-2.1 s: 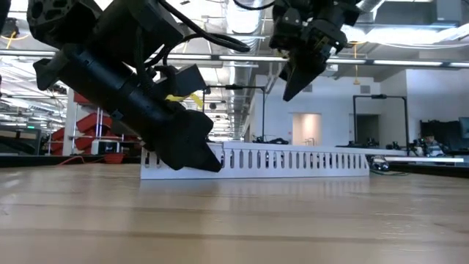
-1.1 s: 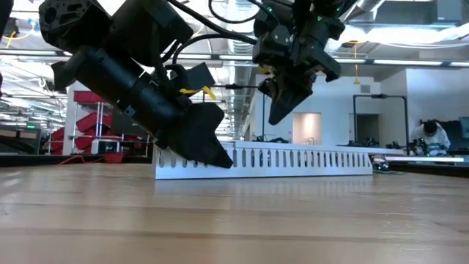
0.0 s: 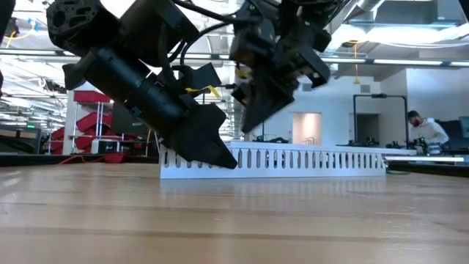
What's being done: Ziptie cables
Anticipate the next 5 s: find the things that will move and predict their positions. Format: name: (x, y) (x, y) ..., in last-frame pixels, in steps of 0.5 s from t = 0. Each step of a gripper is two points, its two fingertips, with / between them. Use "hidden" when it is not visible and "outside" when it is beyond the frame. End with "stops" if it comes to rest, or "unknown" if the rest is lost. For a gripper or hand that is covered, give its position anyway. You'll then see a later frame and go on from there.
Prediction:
right gripper: (243, 131)/(247, 132) (251, 137)/(256, 137) (256, 139)/(260, 140) (256, 139)/(260, 140) (244, 145)/(249, 146) (237, 142)/(241, 143) (241, 138)/(245, 139) stops

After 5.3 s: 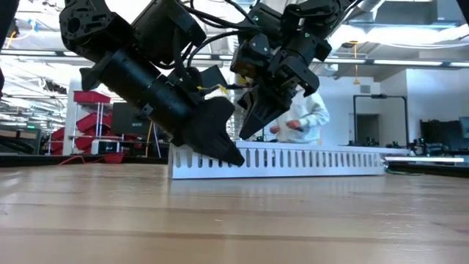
white slotted cable duct: (277, 160) (286, 160) (289, 161) (288, 161) (287, 161) (287, 161) (287, 161) (289, 161) stops
right gripper: (241, 138)/(245, 139) (245, 142)/(249, 143) (241, 143)/(246, 144) (242, 130)/(247, 131) (260, 126)/(265, 127) (260, 145)/(265, 146) (240, 144)/(245, 145) (273, 146)/(278, 147) (267, 144)/(271, 145) (260, 142)/(264, 143) (255, 143)/(259, 144)

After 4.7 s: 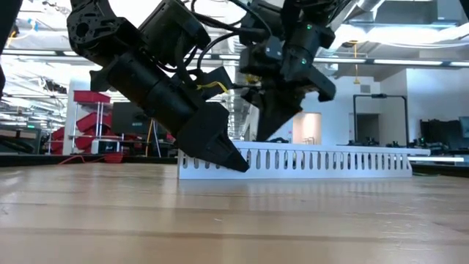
white slotted cable duct: (293, 161) (289, 161) (284, 161) (281, 161) (278, 157) (305, 161) (305, 161) (304, 161) (304, 161) (320, 162) (319, 162)
left gripper: (247, 170)/(238, 166) (251, 165)/(239, 166) (254, 164)/(238, 168) (248, 166)/(234, 167) (245, 166)/(232, 166) (241, 172)/(230, 169) (228, 175)/(219, 171) (178, 180)/(177, 175) (149, 183)/(152, 177) (180, 171)/(178, 168) (172, 159)/(173, 156)
right gripper: (257, 142)/(262, 142) (254, 144)/(258, 145) (251, 145)/(255, 146) (249, 144)/(254, 145) (248, 142)/(252, 143) (264, 144)/(269, 144) (266, 78)/(270, 80) (276, 114)/(281, 116) (270, 119)/(276, 120) (267, 121)/(273, 122) (272, 129)/(279, 131)

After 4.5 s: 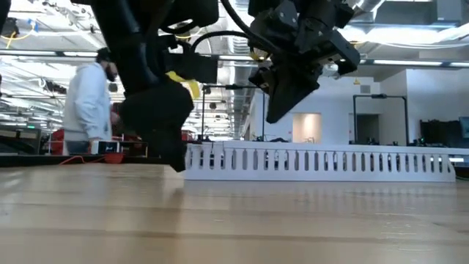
white slotted cable duct: (320, 162) (319, 162) (319, 162) (318, 162) (323, 163) (329, 163) stops
left gripper: (180, 171)/(178, 168) (172, 159)/(173, 156) (164, 148)/(168, 144) (163, 151)/(169, 147) (174, 160)/(176, 155) (186, 159)/(184, 156) (191, 145)/(187, 146) (193, 142)/(189, 144) (198, 147)/(193, 147) (202, 151)/(197, 150) (206, 153)/(200, 152)
right gripper: (267, 121)/(273, 122) (272, 129)/(279, 131) (277, 137)/(284, 140) (277, 142)/(286, 145) (275, 142)/(283, 145) (272, 142)/(279, 144) (269, 140)/(276, 142) (267, 139)/(274, 141) (264, 137)/(270, 139) (260, 134)/(265, 137) (258, 133)/(262, 135)

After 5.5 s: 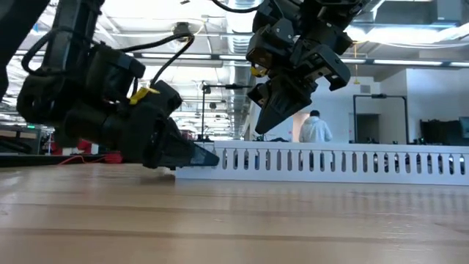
white slotted cable duct: (332, 163) (331, 163) (328, 163) (326, 162) stops
left gripper: (218, 161)/(210, 158) (215, 164)/(208, 161) (216, 164)/(210, 161) (218, 165)/(212, 162) (220, 166)/(213, 162) (223, 166)/(217, 163) (226, 165)/(219, 162) (230, 165)/(223, 162) stops
right gripper: (256, 131)/(261, 133) (257, 133)/(262, 135) (258, 134)/(263, 136) (259, 135)/(264, 137) (260, 136)/(265, 139) (259, 134)/(263, 136) (258, 137)/(263, 138) (251, 143)/(256, 144) (238, 141)/(244, 143) (231, 140)/(236, 142) (232, 140)/(237, 142)

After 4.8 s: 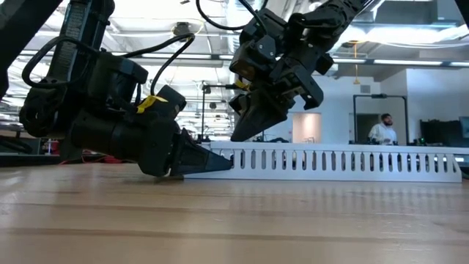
white slotted cable duct: (324, 162) (321, 162) (319, 161) (319, 161) (321, 161) (332, 161) (333, 161) (334, 161) (332, 161) (327, 161) (337, 161)
left gripper: (232, 165)/(226, 162) (233, 165)/(226, 162) (233, 165)/(227, 162) (234, 165)/(227, 162) (235, 165)/(228, 162) (241, 165)/(234, 162) (243, 164)/(236, 162) (244, 162)/(235, 161) (239, 155)/(231, 161) (233, 149)/(226, 161) (238, 149)/(230, 161)
right gripper: (231, 140)/(236, 142) (234, 140)/(239, 142) (236, 140)/(241, 142) (236, 140)/(241, 142) (232, 140)/(238, 142) (224, 138)/(229, 141) (234, 137)/(239, 139) (242, 138)/(247, 140) (239, 141)/(244, 143) (236, 140)/(242, 142) (243, 140)/(248, 142)

